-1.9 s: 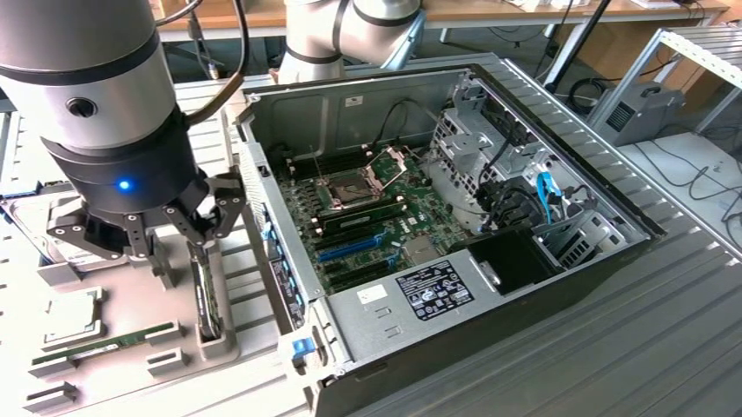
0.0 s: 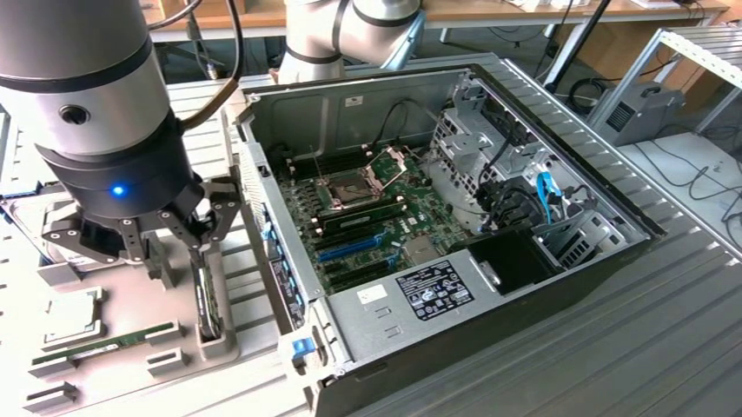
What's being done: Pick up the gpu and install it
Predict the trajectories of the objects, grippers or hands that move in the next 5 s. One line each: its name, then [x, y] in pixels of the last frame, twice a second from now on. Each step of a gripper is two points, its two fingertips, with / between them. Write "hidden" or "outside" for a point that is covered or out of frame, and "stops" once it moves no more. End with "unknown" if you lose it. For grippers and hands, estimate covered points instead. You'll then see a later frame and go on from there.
gripper: [200, 263]/[162, 271] [199, 264]/[161, 272] [198, 264]/[160, 273] [196, 265]/[158, 274] [195, 266]/[157, 275] [193, 267]/[155, 276] [192, 268]/[153, 277] [191, 269]/[152, 278] [193, 270]/[155, 278] [216, 271]/[183, 279] [212, 276]/[194, 280]

